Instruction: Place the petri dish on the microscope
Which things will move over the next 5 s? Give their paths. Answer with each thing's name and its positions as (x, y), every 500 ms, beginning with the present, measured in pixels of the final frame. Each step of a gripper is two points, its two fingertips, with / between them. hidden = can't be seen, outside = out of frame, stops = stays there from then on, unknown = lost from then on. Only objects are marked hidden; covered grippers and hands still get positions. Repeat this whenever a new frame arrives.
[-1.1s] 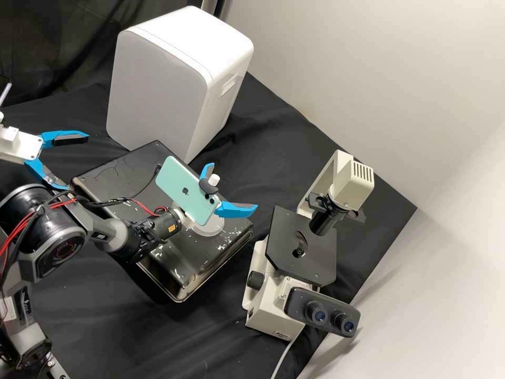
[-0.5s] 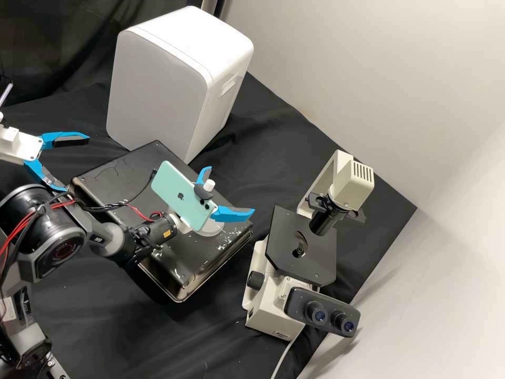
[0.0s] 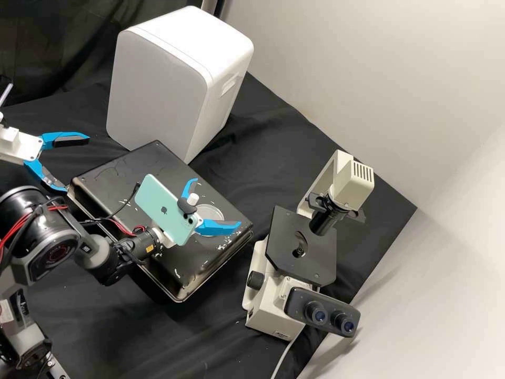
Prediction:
clear petri dish: (207, 220) (207, 220) (207, 219) (208, 218) (208, 218) (208, 217) (208, 215) (208, 215) (209, 215) (218, 221) (226, 226)
right gripper: (196, 179)/(241, 223) (189, 187)/(232, 230) (188, 188)/(231, 231) (192, 188)/(234, 231) (192, 188)/(235, 231) (193, 189)/(234, 230) (198, 191)/(234, 227) (202, 193)/(232, 224) (203, 194)/(233, 226) (213, 198)/(242, 233) (222, 201)/(250, 240)

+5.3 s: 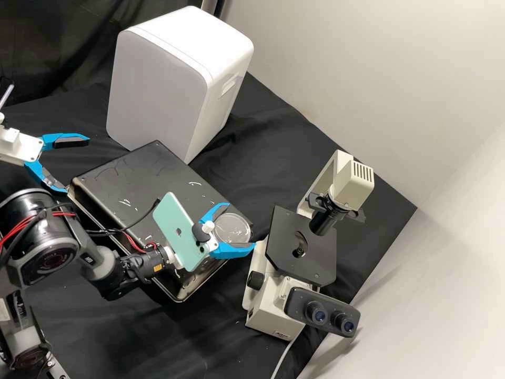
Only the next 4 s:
clear petri dish: (232, 230) (251, 232) (270, 234) (281, 232) (284, 226) (284, 225) (283, 232) (282, 238) (282, 242)
right gripper: (229, 204)/(256, 245) (249, 206)/(275, 247) (268, 208)/(294, 249) (280, 207)/(307, 245) (281, 202)/(309, 237) (281, 200)/(309, 234) (280, 206)/(308, 242) (281, 212)/(307, 250) (280, 214)/(307, 255)

